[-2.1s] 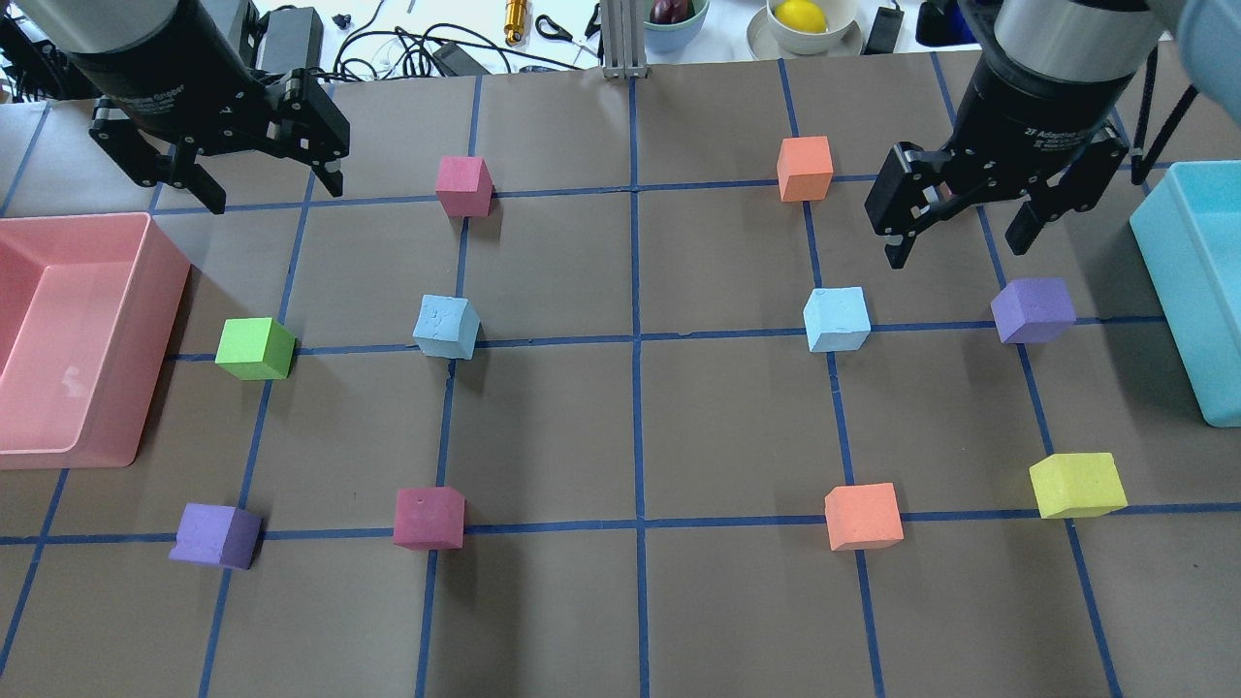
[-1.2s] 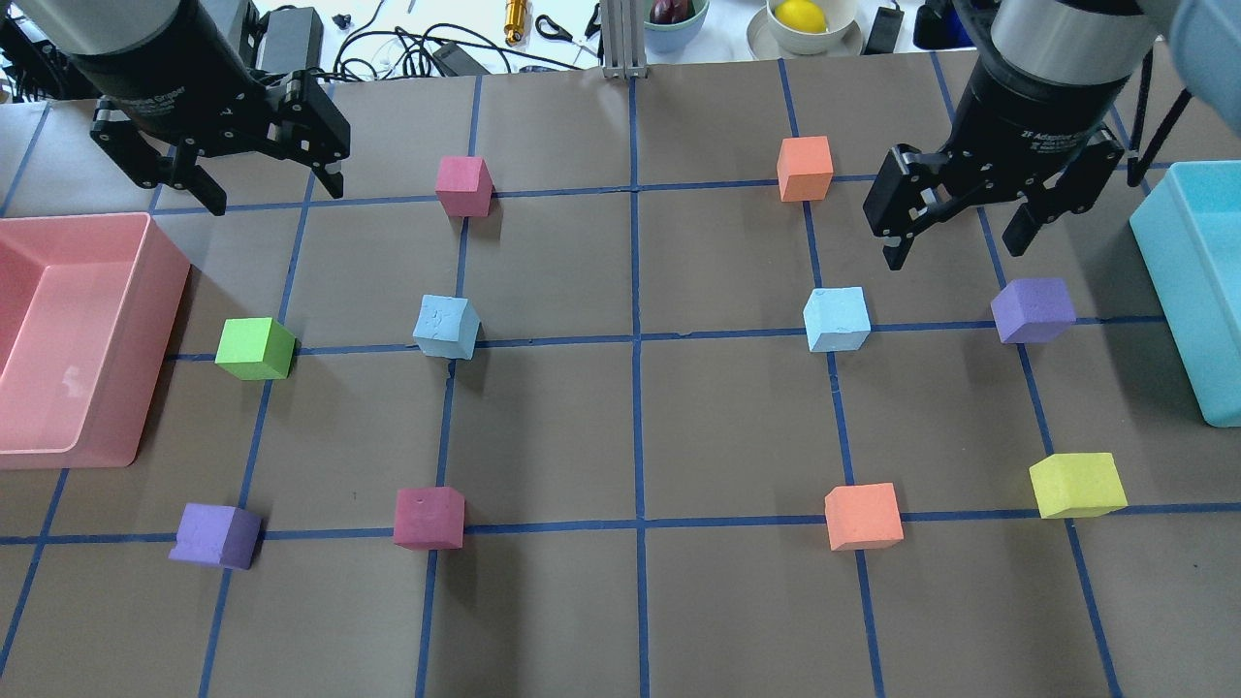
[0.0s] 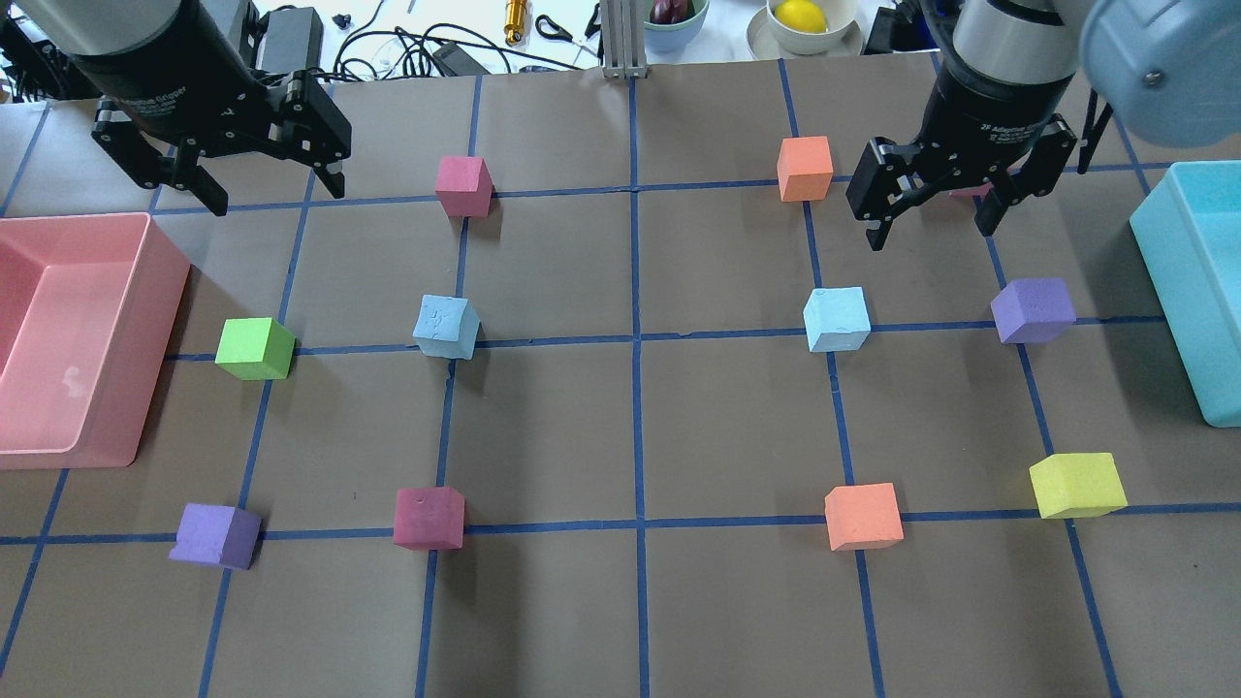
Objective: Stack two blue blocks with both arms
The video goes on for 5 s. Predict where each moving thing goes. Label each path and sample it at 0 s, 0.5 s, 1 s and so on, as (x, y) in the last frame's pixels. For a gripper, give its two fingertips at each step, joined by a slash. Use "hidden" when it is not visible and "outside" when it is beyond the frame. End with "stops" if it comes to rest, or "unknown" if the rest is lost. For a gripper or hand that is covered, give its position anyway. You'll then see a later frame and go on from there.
light blue block: (836, 320) (836, 320) (836, 320) (836, 320) (836, 320) (827, 320) (788, 331) (712, 371) (638, 405) (638, 418) (635, 422)
robot's left gripper: (229, 211)/(335, 193) (229, 211)/(336, 193) (230, 211)/(336, 193) (230, 211)/(336, 193) (230, 211)/(336, 194) (230, 211)/(336, 193) (230, 212)/(337, 194) (239, 209)/(342, 194) (285, 202)/(375, 190) (335, 235)/(414, 225) (382, 277)/(453, 271)
robot's right gripper: (877, 242)/(977, 230) (852, 244)/(942, 234) (827, 253)/(906, 244) (810, 293)/(882, 288) (804, 318)/(872, 315) (813, 317)/(855, 316) (755, 334)/(800, 334) (649, 392)/(693, 392) (617, 405)/(659, 406) (618, 415)/(660, 416) (620, 424)/(662, 426)

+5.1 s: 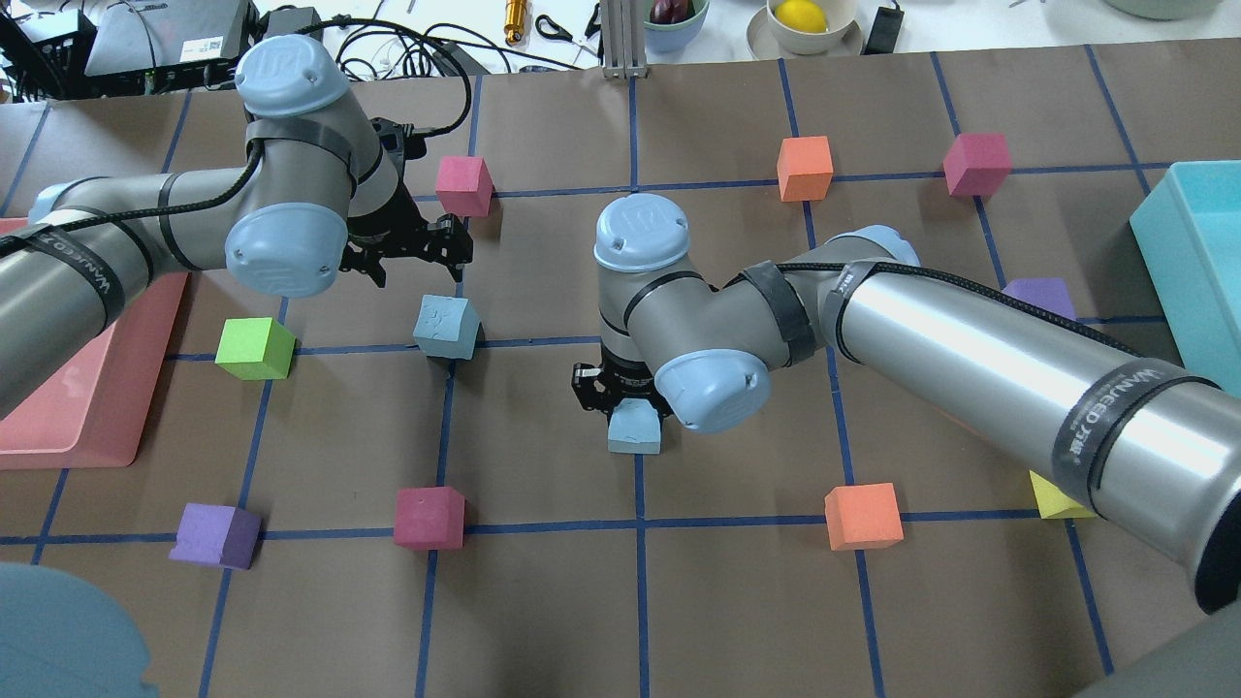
light blue block: (446, 328) (446, 328) (446, 328) (446, 328) (447, 325) (461, 313) (509, 318) (583, 357) (622, 389) (632, 403) (630, 414)
robot's left gripper: (386, 282)/(456, 276) (399, 303)/(466, 297) (404, 325)/(471, 319) (407, 336)/(473, 331) (422, 340)/(462, 338) (438, 322)/(470, 321) (505, 334)/(541, 332) (580, 381)/(618, 376) (602, 405)/(640, 401) (609, 415)/(647, 412) (610, 424)/(647, 421)
robot's right gripper: (617, 421)/(659, 424) (613, 421)/(655, 425) (614, 424)/(663, 428) (617, 381)/(690, 387) (677, 272)/(760, 283) (788, 260)/(884, 258) (836, 266)/(941, 257) (851, 254)/(956, 247) (862, 238)/(967, 232) (875, 236)/(981, 232) (879, 238)/(986, 234)

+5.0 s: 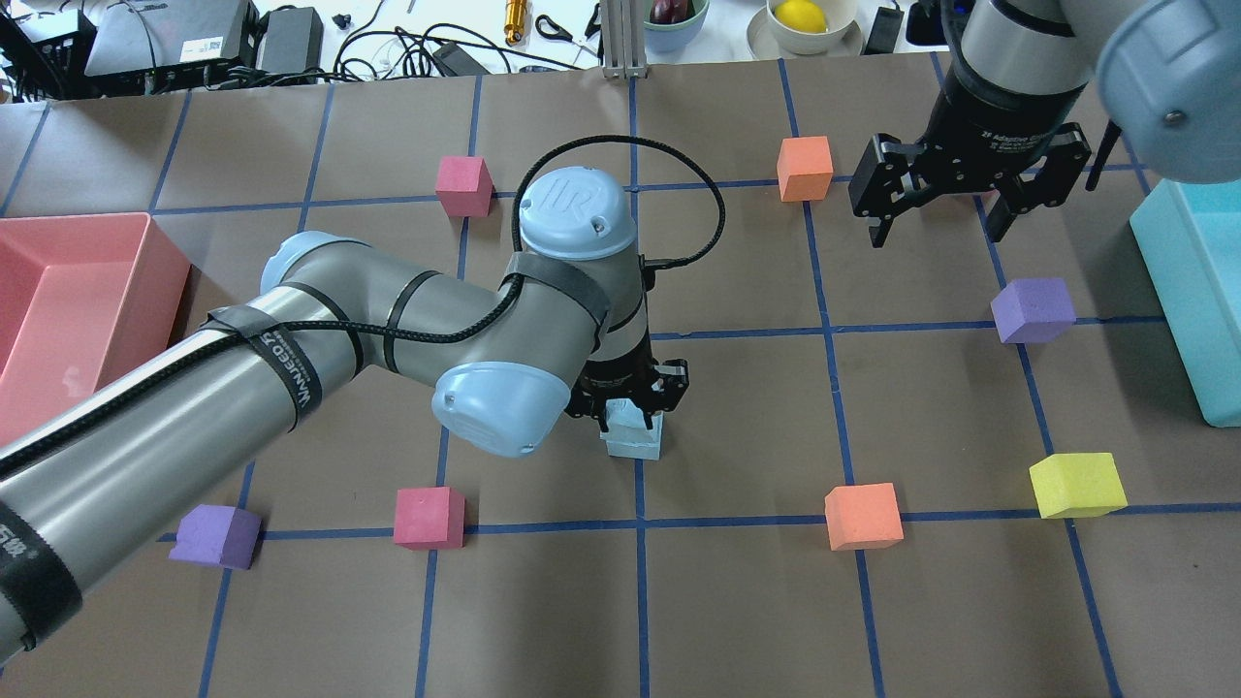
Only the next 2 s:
robot's left gripper: (609, 423)/(647, 420) (596, 428)/(661, 423) (582, 390)/(662, 382) (479, 289)/(567, 278) (329, 217)/(426, 204)

